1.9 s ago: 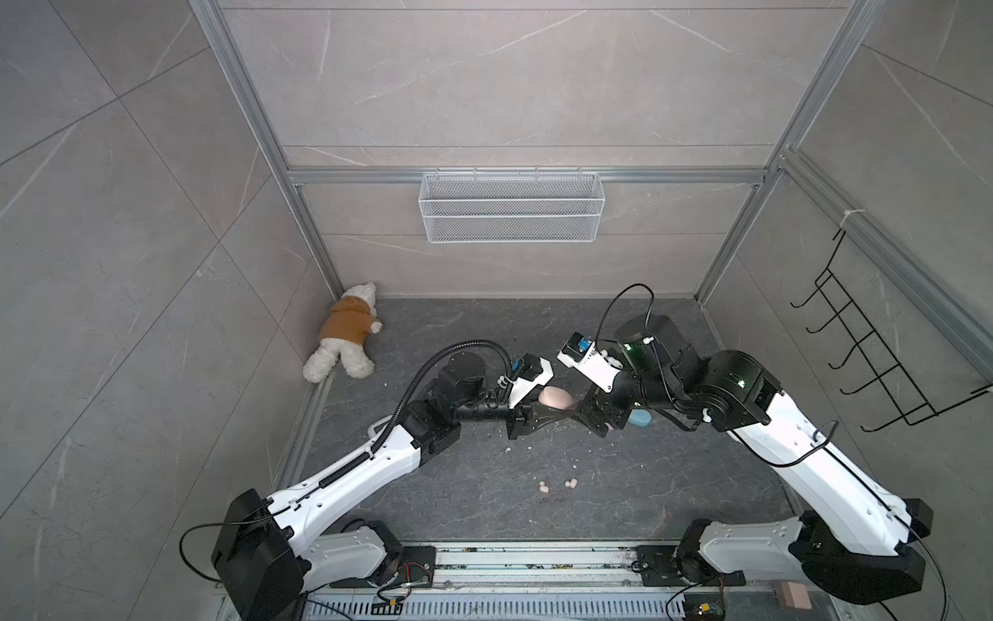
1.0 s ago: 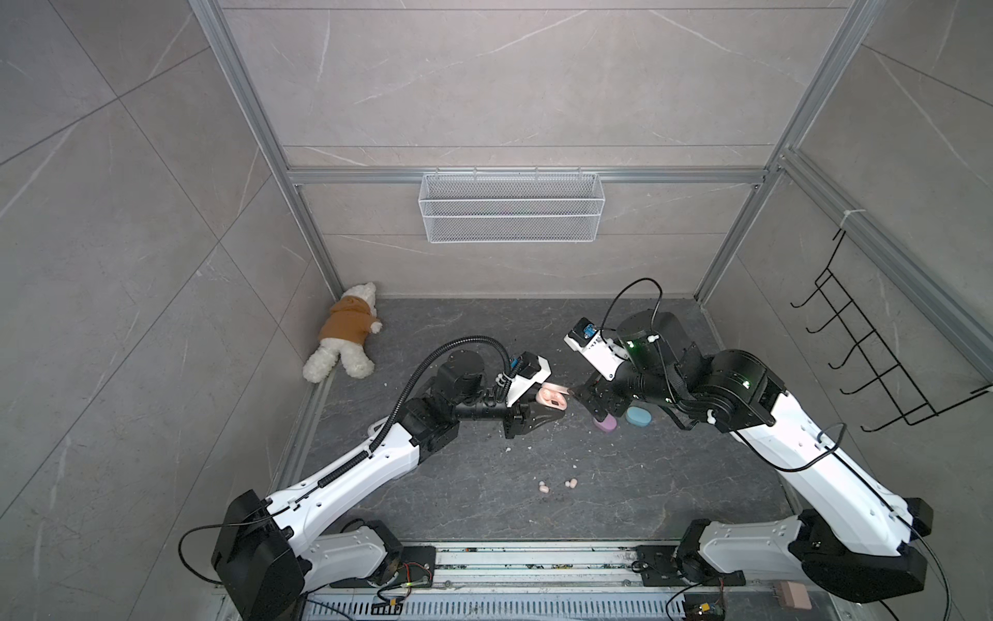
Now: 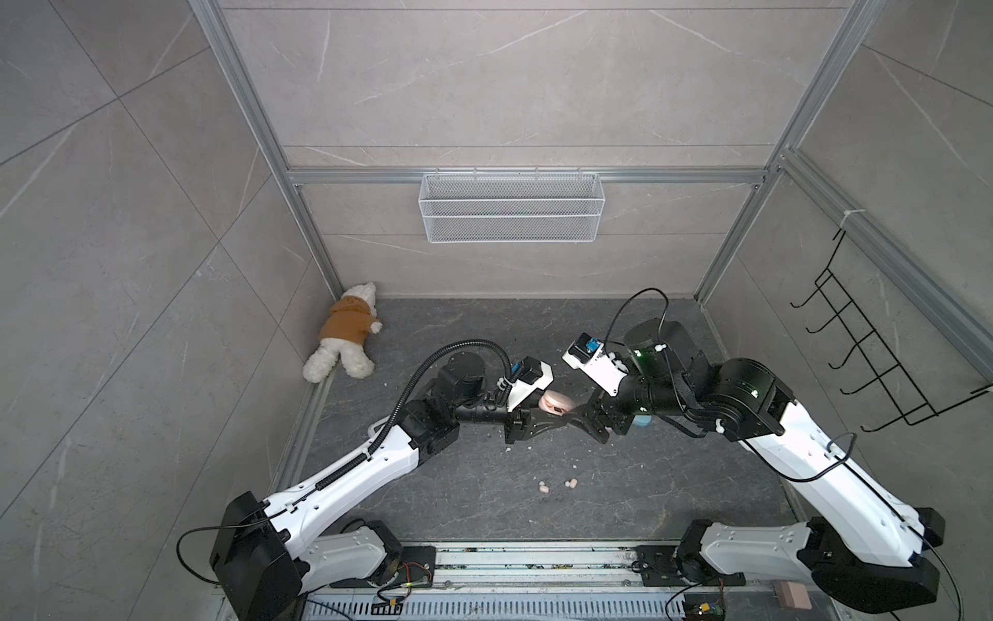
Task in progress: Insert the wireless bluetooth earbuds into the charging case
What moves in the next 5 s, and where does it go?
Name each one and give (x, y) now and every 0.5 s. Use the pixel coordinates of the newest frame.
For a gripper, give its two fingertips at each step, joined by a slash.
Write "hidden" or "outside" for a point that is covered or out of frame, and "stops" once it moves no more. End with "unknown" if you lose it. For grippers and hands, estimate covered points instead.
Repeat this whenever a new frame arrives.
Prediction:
pink charging case: (555, 402) (554, 401) (552, 395) (550, 389) (545, 382) (532, 372) (525, 370) (515, 371) (509, 376) (506, 380) (504, 382)
robot's left gripper: (563, 402)/(567, 420) (563, 402)/(567, 420) (562, 401)/(566, 419) (562, 401)/(566, 419) (549, 382)/(555, 399) (537, 371)/(546, 387) (530, 371)/(539, 386) (518, 376)/(528, 391) (515, 380)/(525, 395) stops
robot's right gripper: (565, 416)/(588, 378) (564, 403)/(591, 366) (564, 384)/(594, 351) (563, 388)/(593, 356) (572, 397)/(604, 368) (569, 455)/(605, 450) (555, 476)/(588, 484) (551, 480)/(583, 490) (553, 476)/(582, 490) (546, 469)/(572, 481) (535, 464)/(560, 475)

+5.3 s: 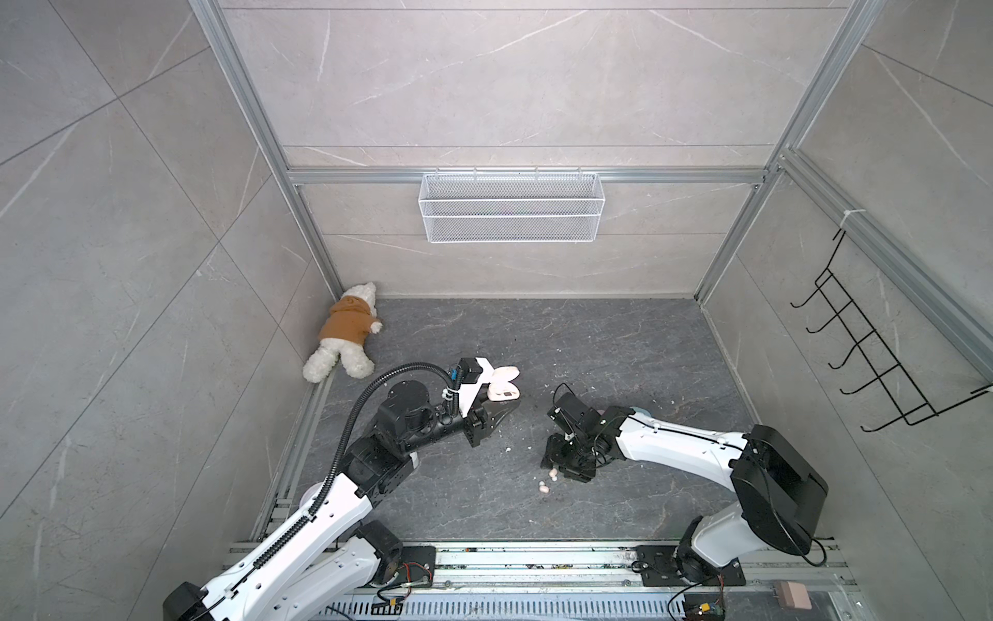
pink charging case: (503, 383) (500, 383) (498, 387) (496, 386) (500, 382) (516, 370) (540, 357) (569, 356) (574, 360) stops
pink earbud: (554, 475) (554, 475) (554, 475) (555, 475) (557, 475) hidden (603, 383) (611, 374) (593, 380) (588, 373) (586, 373)
robot's left gripper: (508, 387)/(519, 401) (504, 386)/(515, 401) (503, 389)/(514, 404) (500, 388)/(511, 403) (503, 386)/(514, 401) (521, 377)/(530, 391) (548, 355)/(555, 370) (577, 359)/(582, 376) (582, 364)/(585, 381) stops
robot's right gripper: (542, 466)/(564, 475) (545, 465)/(563, 470) (546, 469)/(560, 473) (549, 472)/(556, 474) (553, 463)/(558, 465) (570, 421)/(575, 422) (607, 367)/(612, 368) (608, 366)/(611, 365) (590, 373)/(593, 372) (583, 367)/(586, 366) (581, 367)/(584, 366)

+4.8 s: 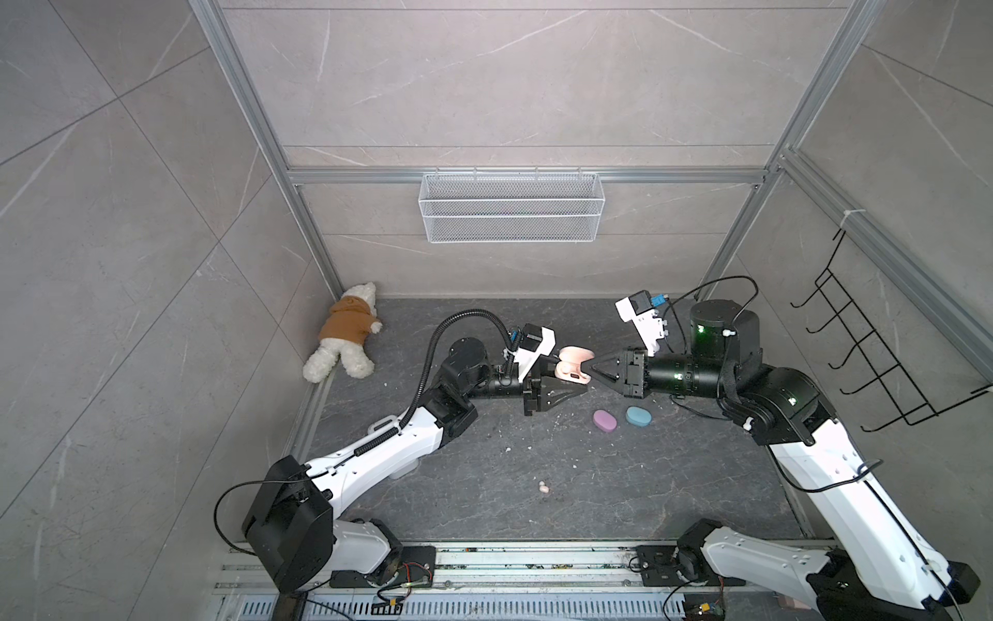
pink charging case: (574, 365) (574, 368) (576, 366) (576, 366) (577, 366) (577, 365) (576, 365) (576, 364) (576, 365) (570, 367) (543, 353)
pink earbud: (586, 373) (586, 373) (590, 376) (587, 373) (586, 373) (586, 373) (583, 374) (582, 375) (582, 377) (575, 379) (549, 363)
robot's left gripper: (582, 369)/(585, 386) (584, 372)/(587, 390) (584, 370)/(587, 388) (586, 370)/(588, 389) (587, 370)/(588, 389) (587, 371)/(589, 389) (587, 371)/(589, 389) (587, 371)/(589, 389) (587, 371)/(589, 389) (572, 366)/(576, 384) (534, 345)/(540, 361)
robot's right gripper: (581, 367)/(584, 366) (581, 367)/(584, 366) (584, 371)/(587, 370) (581, 367)/(584, 367) (582, 371)/(586, 370) (581, 368)/(588, 367) (579, 365)/(592, 364) (577, 365)/(592, 363) (577, 366)/(594, 363) (595, 402)/(609, 395) (556, 470)/(578, 461)

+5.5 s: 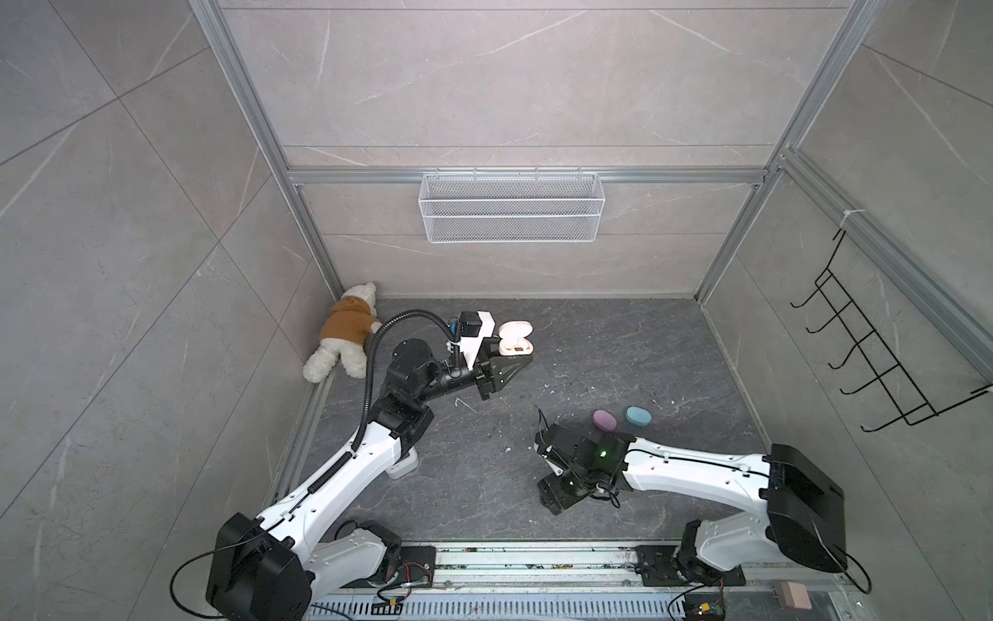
robot's right gripper: (543, 502)/(567, 487) (541, 499)/(563, 480) (549, 484)/(570, 466) (562, 468)/(583, 451) (561, 485)/(583, 469) (563, 487)/(585, 472) (568, 479)/(591, 466) (570, 472)/(594, 462) (553, 460)/(573, 459) (556, 468)/(570, 469) (556, 469)/(567, 469)

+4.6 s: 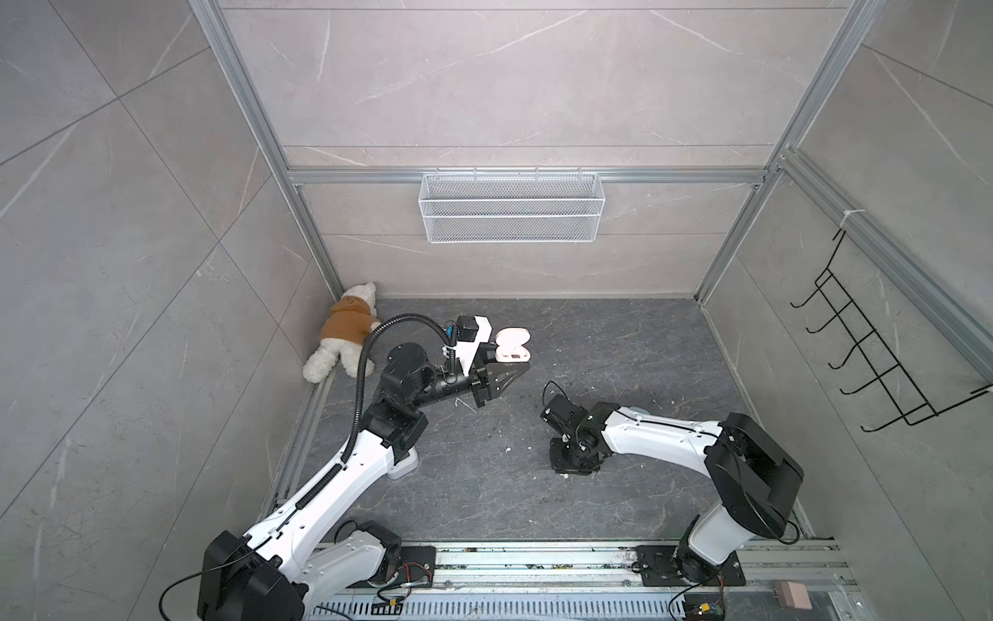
pink charging case: (512, 345) (512, 346) (512, 346) (513, 346) (518, 349) (531, 356) (545, 359) stops
pink earbud: (520, 354) (520, 356) (520, 356) (520, 356) (525, 358) (539, 364) (552, 368) hidden hidden hidden hidden
pink earbud: (565, 474) (565, 474) hidden hidden hidden (568, 370) (557, 356) (543, 365) hidden hidden hidden
robot's left gripper: (519, 351)/(527, 365) (519, 352)/(527, 366) (519, 352)/(527, 366) (519, 352)/(527, 366) (521, 352)/(528, 366) (538, 358)/(545, 374) (555, 362)/(561, 379) stops
robot's right gripper: (556, 469)/(569, 469) (556, 469)/(567, 470) (559, 468)/(565, 469) (563, 440)/(569, 441) (573, 389)/(580, 390) (565, 360)/(570, 361) (549, 354)/(552, 354) (538, 361)/(542, 361) stops

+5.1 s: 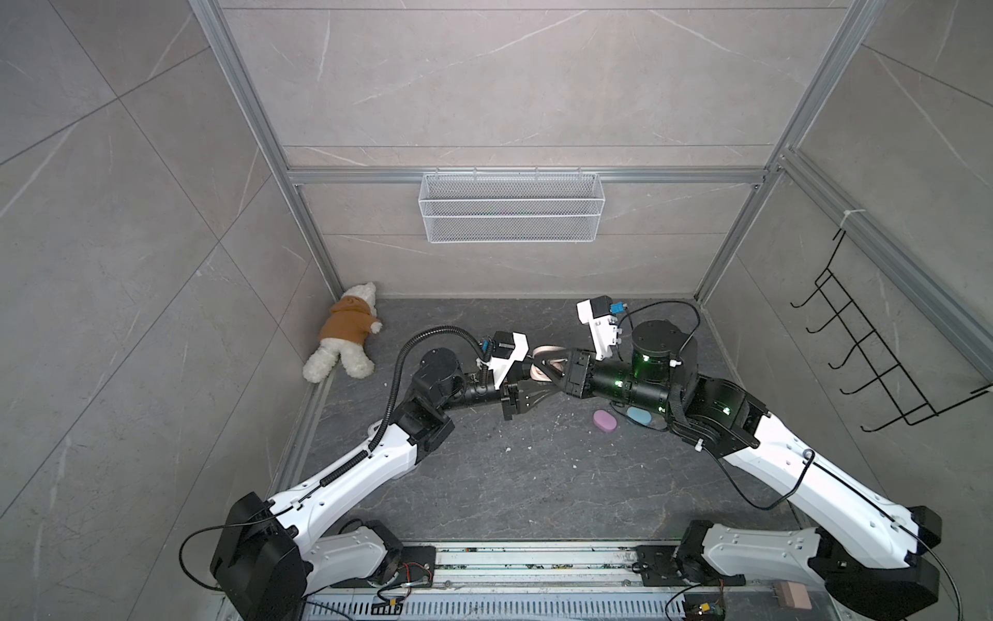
robot's right gripper: (534, 360)/(540, 360) (537, 362)/(544, 362) (538, 366)/(545, 366) (541, 370)/(551, 369) (552, 351)/(571, 349) (551, 327)/(573, 325) (547, 361)/(568, 357) (549, 377)/(570, 371) (540, 376)/(571, 368) (536, 374)/(575, 372) (527, 377)/(561, 377)

